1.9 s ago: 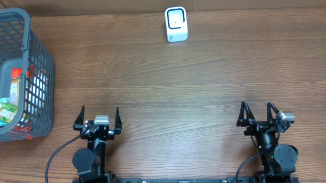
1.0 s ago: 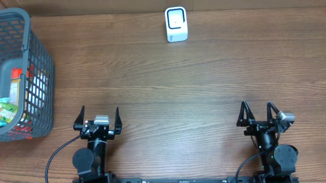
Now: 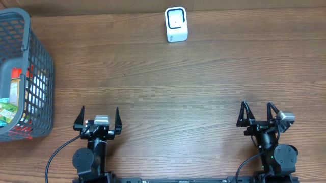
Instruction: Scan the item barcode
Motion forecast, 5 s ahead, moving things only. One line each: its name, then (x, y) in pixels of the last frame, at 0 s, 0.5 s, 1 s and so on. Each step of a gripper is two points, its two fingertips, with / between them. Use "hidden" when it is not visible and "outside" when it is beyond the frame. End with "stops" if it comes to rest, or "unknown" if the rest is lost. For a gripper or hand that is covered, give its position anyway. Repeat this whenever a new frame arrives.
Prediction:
left gripper: (84, 106)/(118, 107) (84, 106)/(118, 107) (84, 106)/(118, 107) (84, 106)/(118, 107) (84, 106)/(118, 107) (84, 106)/(118, 107) (84, 106)/(118, 107) (80, 103)/(116, 103) (84, 74)/(104, 79) (88, 46)/(93, 55) (96, 34)/(92, 45)
right gripper: (244, 101)/(269, 102) (244, 101)/(269, 102) (244, 101)/(269, 102) (244, 101)/(269, 102) (244, 101)/(269, 102) (244, 101)/(269, 102) (246, 100)/(271, 101) (246, 100)/(270, 100) (243, 79)/(259, 86) (240, 57)/(248, 73) (236, 46)/(239, 66)

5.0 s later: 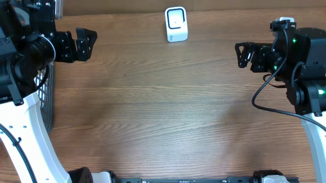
white tube with gold cap: hidden hidden hidden hidden hidden (14, 69) (1, 69) (105, 69) (166, 83) (185, 97) (185, 97)
left gripper: (96, 34)/(92, 45) outside outside (8, 69)/(19, 72) (7, 64)/(19, 70) (6, 60)/(19, 67) outside (145, 49)/(152, 48) (162, 68)/(170, 68) (178, 77)/(187, 77) (142, 46)/(147, 48)
right gripper: (236, 46)/(239, 66) (234, 51)/(237, 69) (228, 58)/(232, 72) (228, 60)/(232, 73) (226, 59)/(230, 72) (224, 57)/(228, 71) (223, 55)/(228, 69) (223, 54)/(227, 69) stops

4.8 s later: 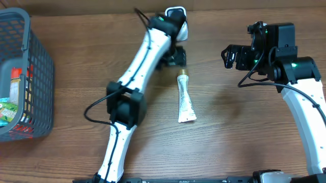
orange spaghetti packet: (19, 102) (19, 102) (19, 102) (19, 102) (19, 102) (19, 102) (19, 102) (17, 98) (13, 91) (12, 37) (103, 57)
small green pouch: (11, 113) (11, 113) (11, 113) (11, 113) (11, 113) hidden hidden hidden hidden (22, 104) (22, 104)
left gripper: (177, 62)/(185, 61) (88, 21)/(89, 29) (37, 28)/(39, 35) outside outside (11, 68)/(22, 70) (10, 80)/(25, 80) (7, 87)/(24, 85) (3, 80)/(18, 76) (3, 28)/(20, 24) (94, 49)/(109, 45)

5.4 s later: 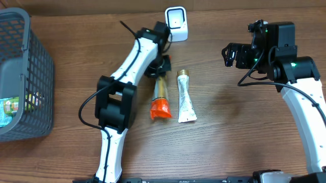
orange spaghetti packet: (162, 87) (167, 95) stops
small green pouch: (22, 104) (22, 104) (22, 104) (22, 104) (22, 104) (22, 100) (32, 68) (43, 37) (129, 74) (150, 88) (150, 88)
left gripper: (154, 75)/(168, 72) (157, 59)/(172, 57) outside outside (14, 96)/(16, 108) (16, 94)/(16, 105) (31, 62)/(28, 75) (45, 29)/(40, 45) (122, 73)/(136, 70) (139, 63)/(153, 62) outside

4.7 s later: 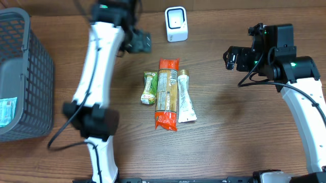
teal packet: (5, 112) (5, 112) (5, 112) (5, 112) (5, 112) hidden hidden hidden (7, 106) (6, 84) (46, 37)
left gripper: (137, 50)/(150, 49) outside outside outside (8, 85)/(19, 86) (7, 96)/(18, 96) (5, 105)/(17, 105) (5, 103)/(16, 103) (5, 100)/(15, 99) (5, 77)/(13, 78) (46, 31)/(50, 42)

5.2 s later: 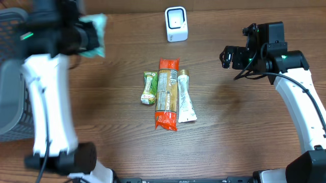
teal packet: (92, 36) (129, 85) (137, 95) stops
left gripper: (93, 28)/(96, 45) (124, 82)/(135, 83) (132, 63)/(140, 69) (133, 26)/(137, 41) (121, 28)/(124, 45) (105, 39)/(109, 57) (95, 50)/(98, 67) (105, 56)/(107, 69) stops
right gripper: (220, 56)/(224, 68) (220, 56)/(224, 68) (220, 57)/(224, 69) (220, 59)/(224, 70) (220, 58)/(223, 70) (219, 58)/(223, 69) (218, 56)/(223, 68) (213, 57)/(219, 69) (194, 69)/(199, 78) (186, 77)/(188, 89) (186, 91)/(187, 104)

